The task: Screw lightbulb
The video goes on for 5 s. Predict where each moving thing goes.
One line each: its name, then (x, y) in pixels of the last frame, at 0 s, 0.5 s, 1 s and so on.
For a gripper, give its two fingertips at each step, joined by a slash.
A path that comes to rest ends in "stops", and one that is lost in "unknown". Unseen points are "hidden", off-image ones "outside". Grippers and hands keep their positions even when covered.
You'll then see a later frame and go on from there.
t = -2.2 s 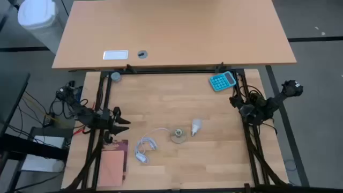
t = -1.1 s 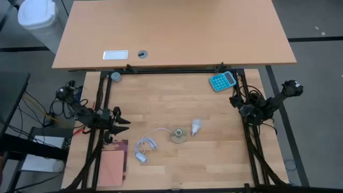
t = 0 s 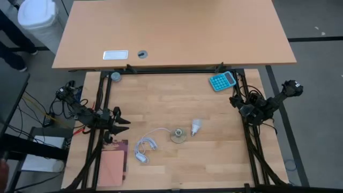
robot's left gripper: (130, 123)/(129, 128) (130, 123)/(129, 128) (130, 123)/(128, 128) (130, 123)/(129, 128) (130, 123)/(129, 128) (130, 123)/(129, 128) (130, 123)/(129, 128) (130, 123)/(128, 128) (130, 122)/(128, 127) (129, 122)/(128, 127) (126, 111)/(125, 116)
robot's right gripper: (235, 103)/(230, 99) (235, 103)/(230, 99) (235, 103)/(229, 99) (235, 103)/(229, 99) (235, 103)/(230, 99) (235, 103)/(229, 99) (235, 103)/(229, 99) (236, 103)/(230, 98) (231, 103)/(227, 97) (216, 117)/(215, 110) (209, 124)/(209, 116)

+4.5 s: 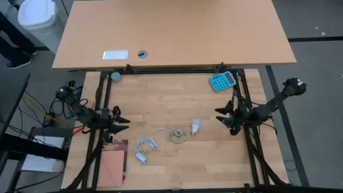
round lamp base with socket: (178, 135) (178, 135) (178, 135) (178, 135) (178, 135) (178, 135) (178, 135) (178, 135) (177, 128) stops
robot's left gripper: (129, 122)/(128, 127) (126, 111)/(125, 116) (135, 112)/(136, 118) (155, 125)/(156, 131) (163, 126)/(163, 131) (166, 126)/(167, 132) (175, 130)/(176, 137) (175, 129)/(176, 136) (174, 122)/(175, 129) stops
robot's right gripper: (216, 117)/(215, 110) (209, 124)/(209, 116) (200, 127)/(201, 119) (199, 127)/(200, 119) (199, 128)/(200, 120) (202, 125)/(203, 117) (201, 127)/(202, 119) (201, 128)/(202, 119) (201, 128)/(202, 119) (199, 127)/(199, 119) (202, 131)/(198, 120)

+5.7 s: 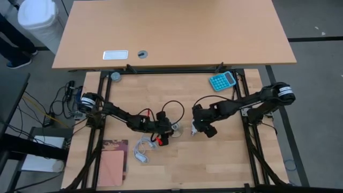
white light bulb: (196, 127) (196, 127) (195, 128) (195, 130) (195, 130) (197, 127) (195, 128) (192, 128) (190, 128) stops
robot's right gripper: (200, 129)/(194, 119) (199, 129)/(193, 120) (198, 131)/(192, 121) (199, 131)/(194, 122) (198, 135)/(195, 125) (198, 131)/(196, 121) (196, 131)/(194, 121) (191, 131)/(190, 121) stops

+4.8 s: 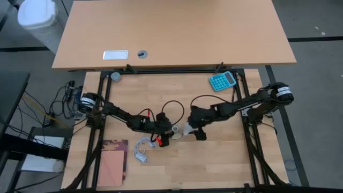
white light bulb: (188, 129) (188, 125) (189, 122) (189, 119) (190, 118) (191, 117) (192, 117) (192, 119) stops
round lamp base with socket: (175, 131) (175, 131) (175, 130) (177, 129) (181, 127) (185, 125) stops
white bundled power cord: (146, 148) (146, 148) (146, 148) (147, 147) (150, 144) (153, 142) stops
robot's left gripper: (172, 127)/(174, 134) (175, 126)/(176, 133) (177, 123)/(178, 130) (179, 123)/(180, 130) (183, 120)/(184, 126) (191, 117)/(192, 124) stops
robot's right gripper: (189, 133)/(187, 123) (191, 126)/(189, 115) (190, 124)/(189, 113) (191, 124)/(190, 113) (195, 124)/(194, 112) (197, 121)/(196, 110) (192, 120)/(192, 109) (190, 122)/(189, 111) (189, 125)/(188, 113) stops

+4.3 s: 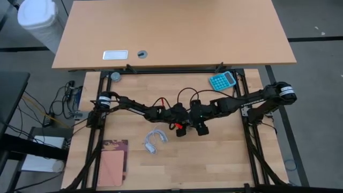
robot's right gripper: (191, 126)/(189, 115) (188, 124)/(186, 113) (188, 123)/(186, 112) (199, 119)/(198, 107) (202, 124)/(204, 114) (199, 125)/(201, 115) (196, 122)/(198, 112) (196, 122)/(197, 111) (192, 121)/(193, 110) (201, 120)/(203, 109) (203, 127)/(205, 117)

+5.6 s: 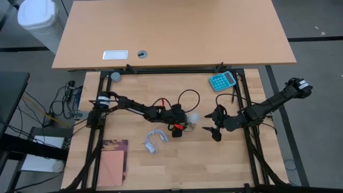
robot's right gripper: (203, 127)/(205, 117) (203, 127)/(205, 117) (203, 128)/(205, 117) (202, 128)/(204, 118) (198, 129)/(200, 119) (197, 128)/(199, 118) (197, 128)/(199, 118) (196, 128)/(198, 117) (198, 127)/(200, 116) (199, 128)/(200, 116) (193, 126)/(193, 113)

